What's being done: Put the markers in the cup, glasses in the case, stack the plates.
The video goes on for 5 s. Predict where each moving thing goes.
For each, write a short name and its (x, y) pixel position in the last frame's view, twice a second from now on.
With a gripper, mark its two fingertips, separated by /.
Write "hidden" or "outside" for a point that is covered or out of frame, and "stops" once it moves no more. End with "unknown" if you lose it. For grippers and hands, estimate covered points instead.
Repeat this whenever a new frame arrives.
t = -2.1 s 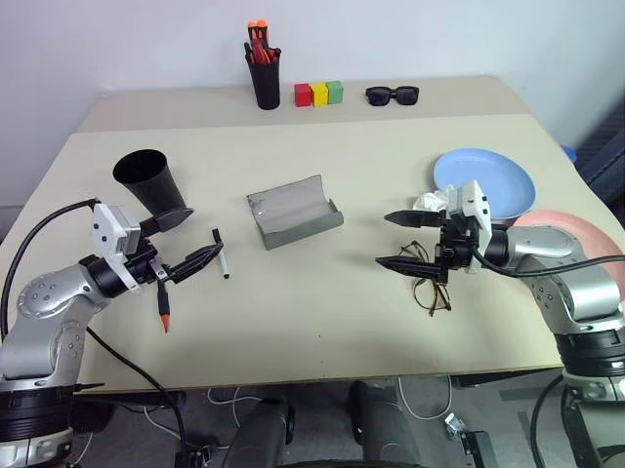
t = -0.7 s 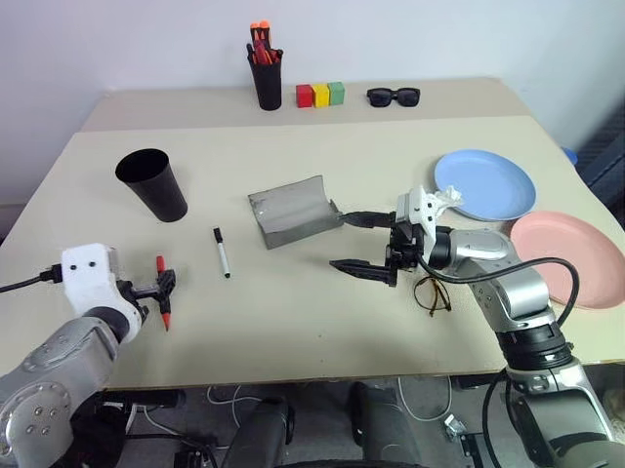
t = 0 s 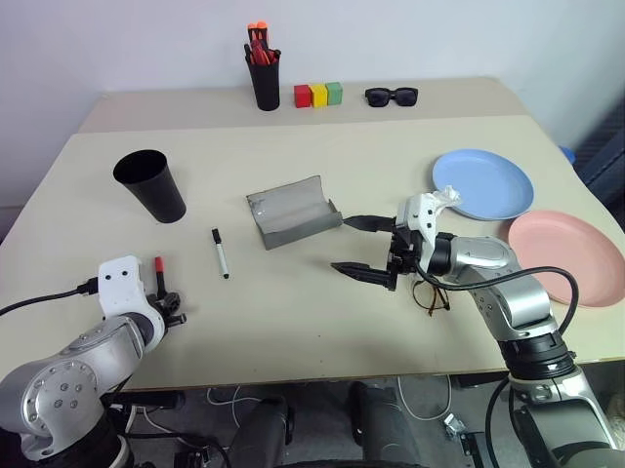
red and black marker: (162, 293) (200, 215) (93, 96) (108, 130) (130, 173) hidden (135, 181) (135, 181) hidden hidden hidden
white marker with black cap: (221, 254) (221, 254) (221, 254) (221, 254) (221, 254) (221, 254) (221, 254) (217, 252) (197, 227) (169, 185) (141, 144)
left gripper: (156, 298)/(168, 297) (194, 227)/(205, 227) (88, 102)/(101, 102) (92, 109)/(121, 111) (100, 117)/(149, 123) (141, 162)/(192, 166) (180, 223)/(226, 221) (201, 232)/(225, 230) (190, 206)/(200, 205) (161, 164)/(171, 163) (131, 121)/(143, 120)

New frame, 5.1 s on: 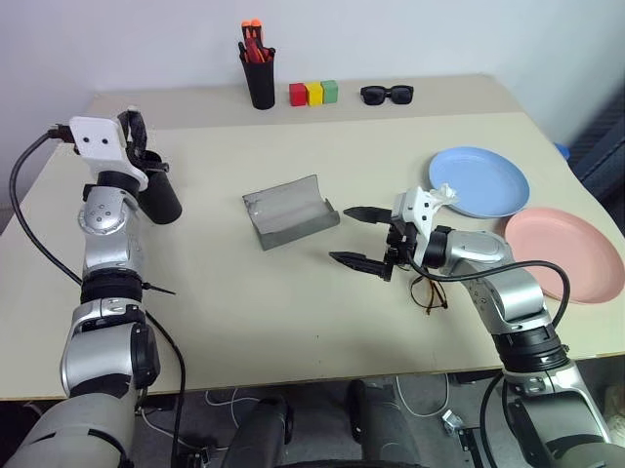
white marker with black cap: (136, 136) hidden (156, 184) stops
gray glasses case: (294, 213) (294, 213) (294, 213) (292, 220) (286, 239) stops
tortoiseshell eyeglasses: (423, 276) (423, 276) (423, 276) (423, 276) (423, 276) (423, 276) (423, 276) (423, 276) (427, 275) (415, 246) (350, 217)
left gripper: (125, 112)/(137, 111) (179, 135)/(221, 151) (288, 200)/(308, 228) (297, 235)/(308, 249) (286, 257)/(290, 263) (284, 238)/(289, 263) (267, 219)/(275, 259) (239, 218)/(252, 260) (240, 218)/(254, 261) (231, 215)/(248, 257) (208, 227)/(229, 266)
right gripper: (343, 212)/(329, 254) (351, 209)/(336, 252) (364, 206)/(348, 247) (367, 203)/(349, 244) (365, 199)/(347, 242) (371, 204)/(354, 244) (410, 226)/(385, 257) (450, 254)/(421, 273) (432, 267)/(422, 272) (413, 242)/(408, 245) (350, 215)/(345, 219)

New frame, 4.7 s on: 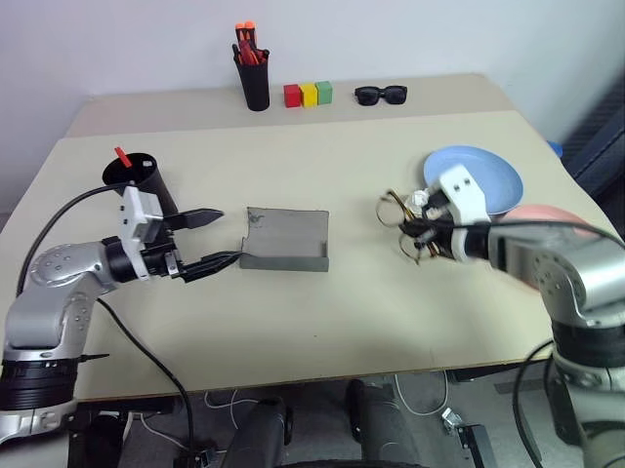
gray glasses case: (288, 240) (288, 240) (288, 240) (288, 240) (288, 240) (285, 241) (281, 249) (283, 261) stops
tortoiseshell eyeglasses: (405, 227) (313, 211) (290, 225) (288, 240) (287, 246) (287, 246) (282, 251) hidden hidden hidden hidden
left gripper: (224, 214)/(242, 254) (197, 235)/(219, 274) (194, 233)/(218, 271) (197, 224)/(223, 262) (219, 190)/(239, 214) (272, 192)/(277, 199) (281, 209)/(284, 213) (276, 226)/(278, 230) (266, 206)/(276, 223) (261, 184)/(276, 215) (268, 184)/(283, 217)
right gripper: (403, 224)/(398, 227) (314, 209)/(309, 213) (291, 215)/(285, 230) (290, 215)/(279, 247) (317, 175)/(296, 205) (347, 178)/(322, 205) (355, 179)/(328, 205) (354, 177)/(327, 203) (438, 196)/(405, 220) (525, 228)/(487, 249) (520, 250)/(515, 259)

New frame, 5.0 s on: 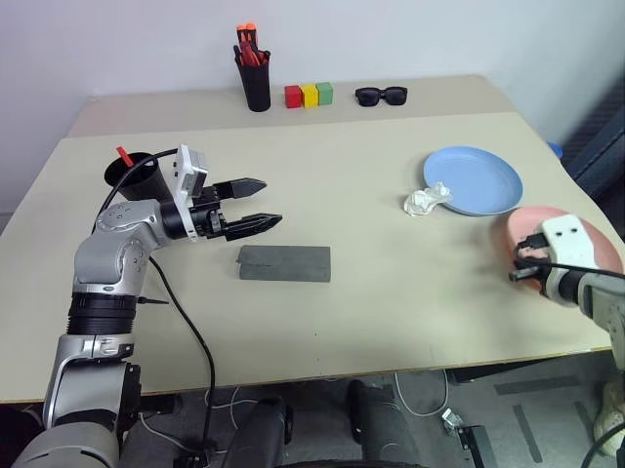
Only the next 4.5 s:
pink plate: (565, 253) (552, 172) (497, 174) (475, 175) stops
crumpled white tissue: (431, 200) (431, 200) (431, 200) (430, 200) (423, 202) (417, 199) (429, 190) (440, 182) (446, 179) (450, 179)
left gripper: (268, 184)/(283, 217) (257, 170)/(277, 201) (247, 176)/(270, 206) (243, 177)/(268, 207) (243, 177)/(267, 207) (240, 180)/(265, 210) (231, 188)/(257, 219) (223, 196)/(249, 229) (217, 210)/(243, 245) (216, 222)/(239, 258)
right gripper: (520, 250)/(515, 259) (510, 172)/(504, 178) (470, 163)/(449, 178) (444, 153)/(410, 172) (423, 191)/(398, 208) (408, 194)/(399, 201) (396, 188)/(383, 208) (384, 182)/(368, 215) (376, 198)/(363, 241) (377, 215)/(368, 262)

